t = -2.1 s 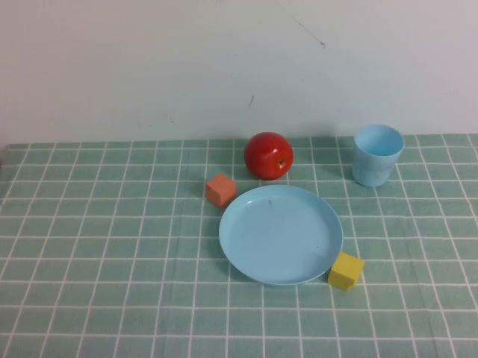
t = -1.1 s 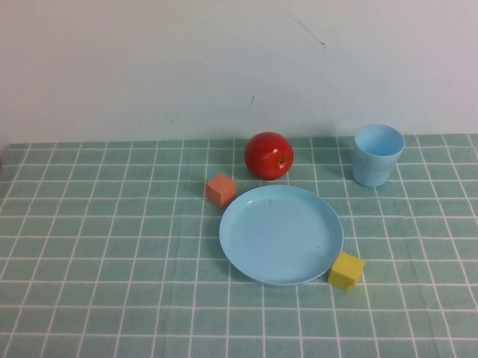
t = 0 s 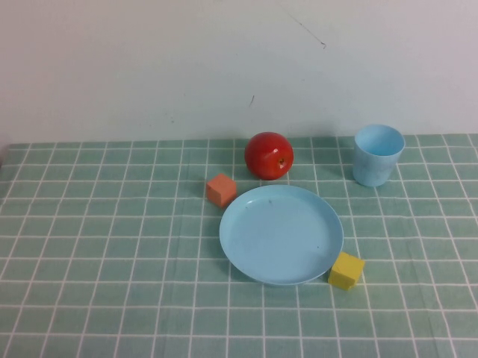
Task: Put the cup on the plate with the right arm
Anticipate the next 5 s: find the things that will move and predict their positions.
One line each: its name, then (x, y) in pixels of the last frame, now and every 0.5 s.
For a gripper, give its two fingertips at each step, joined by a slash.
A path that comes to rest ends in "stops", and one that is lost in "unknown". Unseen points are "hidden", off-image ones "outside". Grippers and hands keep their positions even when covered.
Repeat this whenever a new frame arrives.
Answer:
light blue cup: (378, 154) (378, 154) (378, 154) (378, 154) (378, 154) (378, 154) (378, 154) (378, 154) (366, 161) (329, 180) (292, 199)
robot's right gripper: outside outside outside outside outside outside (430, 108)/(450, 92) (397, 125)/(418, 107) (380, 143)/(401, 130) (376, 154)/(377, 153) (317, 143)/(318, 143)

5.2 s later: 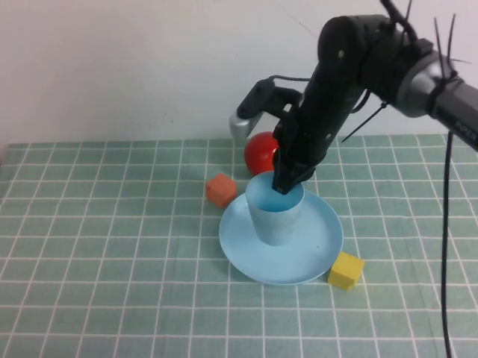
light blue cup: (275, 207) (282, 204) (284, 207) (287, 211) stops
robot's right gripper: (281, 185)/(281, 184) (292, 183)/(293, 181) (286, 202)/(294, 193) (306, 125)/(326, 109) outside (465, 91)/(465, 91) outside outside outside outside outside

